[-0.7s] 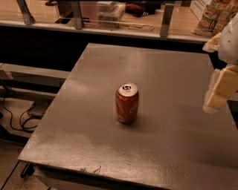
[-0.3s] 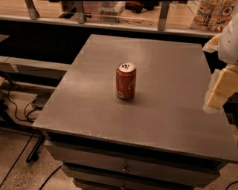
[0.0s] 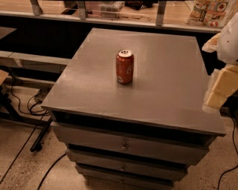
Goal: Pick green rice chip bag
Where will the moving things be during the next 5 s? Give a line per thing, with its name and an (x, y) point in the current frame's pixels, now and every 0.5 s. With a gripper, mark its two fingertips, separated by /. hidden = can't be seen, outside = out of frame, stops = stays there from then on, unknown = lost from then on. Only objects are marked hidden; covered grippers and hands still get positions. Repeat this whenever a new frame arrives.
red Coca-Cola can: (125, 67) (127, 98) (98, 111) (67, 114) stops
robot gripper with yellow fingers: (209, 110)/(204, 49) (210, 110)/(204, 49) (210, 110)/(205, 48) (208, 108)/(202, 45) (190, 111)/(180, 49) (169, 122)/(155, 60) (150, 135)/(132, 67) (126, 143)/(106, 71) (108, 142)/(88, 74) (94, 141)/(74, 77) (80, 139)/(62, 81)

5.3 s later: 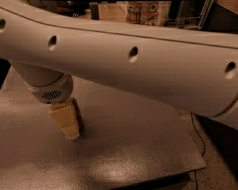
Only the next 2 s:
red Coca-Cola can: (67, 114) (68, 113) (70, 110) (68, 105) (42, 101)
robot gripper with yellow fingers: (73, 137)/(57, 84) (72, 128)/(62, 92) (77, 115)/(68, 96) (90, 107)/(83, 92) (104, 96)/(102, 91)

